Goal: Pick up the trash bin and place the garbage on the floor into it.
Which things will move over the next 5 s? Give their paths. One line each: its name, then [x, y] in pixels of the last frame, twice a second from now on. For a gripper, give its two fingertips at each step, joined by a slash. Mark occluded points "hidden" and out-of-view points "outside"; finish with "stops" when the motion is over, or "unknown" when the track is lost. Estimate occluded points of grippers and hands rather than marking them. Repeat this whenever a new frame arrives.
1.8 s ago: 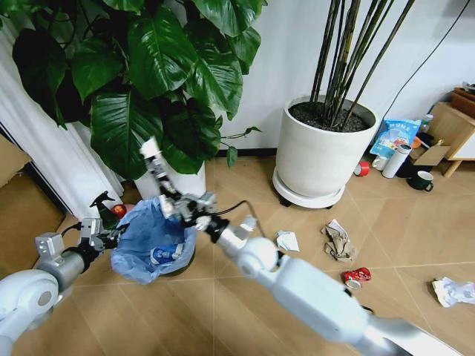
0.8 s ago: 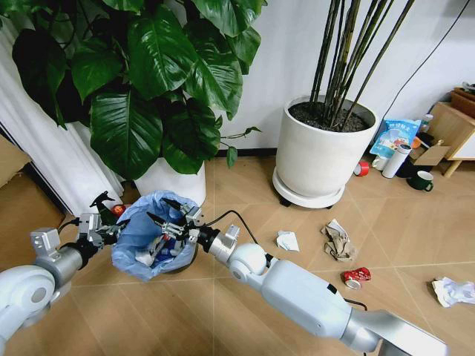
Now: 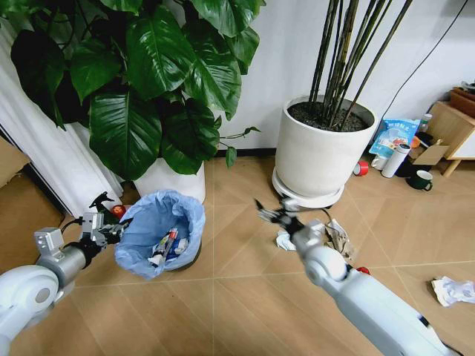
light blue face mask: [287, 241] [287, 241] [287, 241] [287, 241] [287, 241] [288, 240] [289, 241] [260, 222] [225, 199] [189, 176] [168, 196]
robot's right gripper: [281, 195]/[259, 201] [303, 237]/[282, 238] [296, 243]/[275, 244] [295, 236]/[275, 238] [293, 238]/[273, 241] [291, 242]/[279, 244] [289, 247]/[288, 247] [271, 228]/[271, 228] [255, 200]/[255, 200] [196, 189]/[196, 189] [154, 214]/[154, 215]

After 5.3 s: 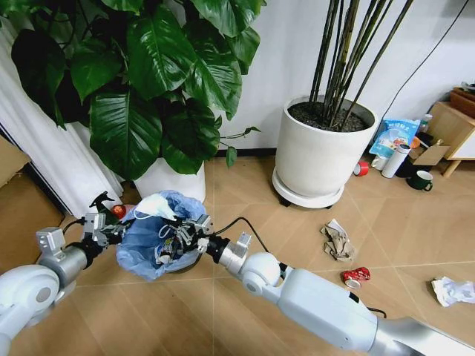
trash bin with blue liner: [161, 235] [162, 235] [160, 237] [160, 236] [161, 236] [163, 238] [166, 242] stops
toothpaste tube: [168, 248] [169, 248] [170, 250] [169, 249] [170, 249] [172, 252] [174, 255] stops
light blue face mask: [155, 208] [166, 234] [177, 240] [175, 238] [176, 237] [179, 240] [181, 243] stops
crushed red can: [356, 277] [356, 277] [356, 277] [356, 277] [356, 277] [356, 277] [348, 278] [326, 278] [304, 278] [286, 279] [275, 279]
crumpled brown paper: [338, 241] [338, 241] [338, 241] [338, 241] [338, 241] [338, 241] [331, 241] [312, 241] [292, 242] [277, 242] [267, 243]
crumpled white paper: [455, 291] [455, 291] [455, 291] [455, 291] [455, 291] [455, 291] [447, 291] [425, 291] [401, 292] [382, 293] [371, 293]
robot's right gripper: [165, 218]/[164, 219] [180, 210]/[167, 223] [201, 186]/[177, 202] [296, 198]/[272, 202] [352, 234]/[325, 233] [354, 242]/[326, 239] [354, 245]/[327, 242] [354, 245]/[327, 243] [355, 245]/[328, 242] [355, 245]/[327, 242] [344, 248]/[317, 247]

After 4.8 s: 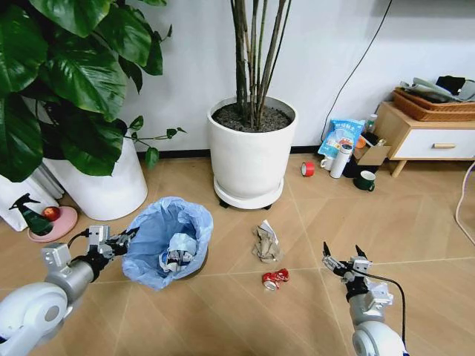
trash bin with blue liner: [167, 243] [165, 245] [163, 244] [161, 243] [160, 241] [160, 241] [158, 239] [162, 241] [171, 237] [185, 231] [190, 230]
toothpaste tube: [176, 256] [174, 259] [171, 257] [170, 256] [169, 255] [168, 254] [167, 253] [170, 255] [179, 251] [192, 246] [197, 246]
blue and white carton: [177, 258] [174, 261] [171, 260] [170, 258] [169, 257] [168, 257] [168, 255] [170, 258] [180, 254] [194, 249] [198, 248]
light blue face mask: [183, 244] [180, 247] [177, 246] [176, 245] [175, 244] [174, 243] [174, 242] [177, 244] [186, 240] [199, 236] [203, 236]
crushed red can: [275, 279] [275, 279] [275, 279] [275, 279] [275, 279] [275, 279] [282, 275] [288, 230] [253, 195] [213, 200] [205, 210]
robot's left gripper: [137, 230]/[137, 230] [136, 231]/[136, 231] [133, 232]/[134, 232] [131, 230]/[131, 230] [130, 229]/[130, 229] [130, 229]/[130, 229] [129, 228]/[129, 228] [132, 226]/[132, 226] [142, 226]/[142, 226] [160, 214]/[160, 214] [163, 216]/[163, 216]
robot's right gripper: [353, 246]/[326, 243] [314, 261]/[289, 259] [287, 273]/[264, 267] [286, 276]/[266, 266] [283, 278]/[264, 267] [278, 278]/[269, 273] [274, 273]/[273, 272] [296, 226]/[296, 226] [246, 195]/[246, 195] [200, 198]/[200, 198] [195, 216]/[189, 224]

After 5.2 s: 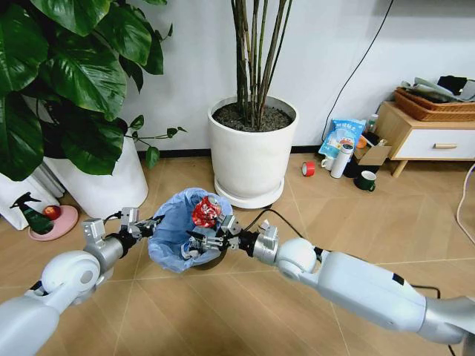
trash bin with blue liner: [190, 231] [190, 231] [185, 232] [181, 233] [179, 233] [178, 233] [177, 234] [177, 233] [176, 233] [175, 236] [175, 239]
toothpaste tube: [197, 246] [196, 247] [192, 248] [187, 248] [185, 249] [184, 249] [183, 249] [183, 249] [183, 249] [182, 252] [182, 255]
blue and white carton: [197, 248] [197, 250] [192, 251] [187, 252] [185, 253] [184, 253] [183, 254] [184, 253] [184, 253] [182, 256] [182, 259]
light blue face mask: [203, 236] [202, 237] [199, 236] [195, 235] [194, 235] [193, 236] [192, 236] [192, 235] [192, 236] [191, 238] [191, 241]
crushed red can: [206, 211] [205, 202] [190, 218] [174, 235] [171, 238] [169, 239] [168, 239] [168, 238] [168, 239] [167, 241] [167, 243]
crumpled brown paper: [267, 243] [267, 243] [267, 243] [267, 243] [267, 243] [267, 243] [267, 242] [268, 241] [267, 238] [268, 224] [259, 192]
robot's left gripper: [163, 217]/[163, 217] [163, 218]/[163, 218] [163, 218]/[163, 218] [153, 219]/[153, 219] [149, 221]/[149, 221] [148, 220]/[149, 220] [148, 220]/[149, 220] [148, 220]/[148, 220] [149, 220]/[149, 220] stops
robot's right gripper: [199, 217]/[189, 232] [195, 210]/[186, 244] [197, 215]/[191, 249] [235, 176]/[215, 194] [286, 223]/[265, 226] [270, 240]/[250, 242] [274, 241]/[254, 244] [273, 244]/[262, 245] [269, 244]/[268, 244] [274, 224]/[274, 224] [269, 193]/[269, 193]

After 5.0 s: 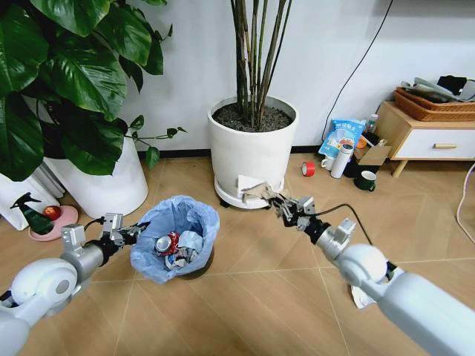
trash bin with blue liner: [175, 239] [177, 237] [189, 231] [190, 230] [193, 229] [190, 227] [187, 225] [188, 227] [188, 229] stops
toothpaste tube: [182, 255] [184, 253] [194, 248] [195, 247] [198, 246] [195, 244] [192, 242] [193, 244] [193, 246] stops
blue and white carton: [182, 259] [183, 256] [194, 251] [196, 250] [199, 249] [196, 247] [193, 245] [194, 247] [194, 249] stops
light blue face mask: [191, 241] [193, 239] [203, 235] [206, 234] [209, 232] [206, 230] hidden hidden hidden hidden hidden
crushed red can: [167, 243] [170, 241] [181, 236] [183, 235] [186, 234] [184, 232] [181, 233] [181, 235] stops
crumpled brown paper: [259, 192] [226, 175] [202, 198] [205, 194] [202, 205] [198, 222] [194, 225] stops
robot's left gripper: [148, 224]/[148, 224] [151, 221]/[151, 221] [162, 216]/[162, 216] [164, 216]/[164, 216] [166, 215]/[167, 215] [165, 212]/[165, 212] [159, 211]/[159, 211] [160, 214]/[160, 214] stops
robot's right gripper: [269, 193]/[269, 193] [236, 173]/[236, 173] [213, 192]/[213, 192] [213, 190]/[213, 190] [206, 197]/[206, 199] [199, 191]/[206, 209] [202, 184]/[212, 216] [282, 153]/[260, 167] [348, 231]/[323, 226] [385, 282]/[358, 267] [397, 301]/[370, 284]

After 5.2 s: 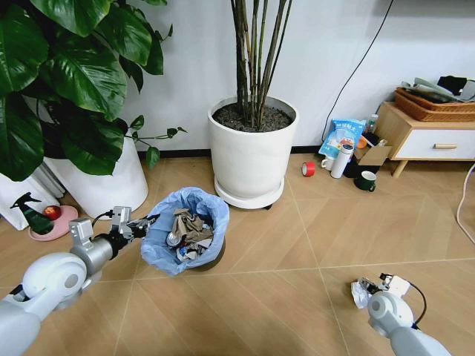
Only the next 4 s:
crumpled white paper: [371, 293] [372, 292] [376, 292] [380, 275] [339, 205] [263, 158] [200, 185] [194, 208] [189, 231]
robot's right gripper: [393, 297]/[367, 281] [374, 293]/[355, 281] [371, 296]/[365, 293] [372, 287]/[372, 287] [331, 215]/[331, 215] [254, 173]/[254, 173] [209, 200]/[209, 200] [203, 203]/[203, 203] [201, 209]/[202, 216]

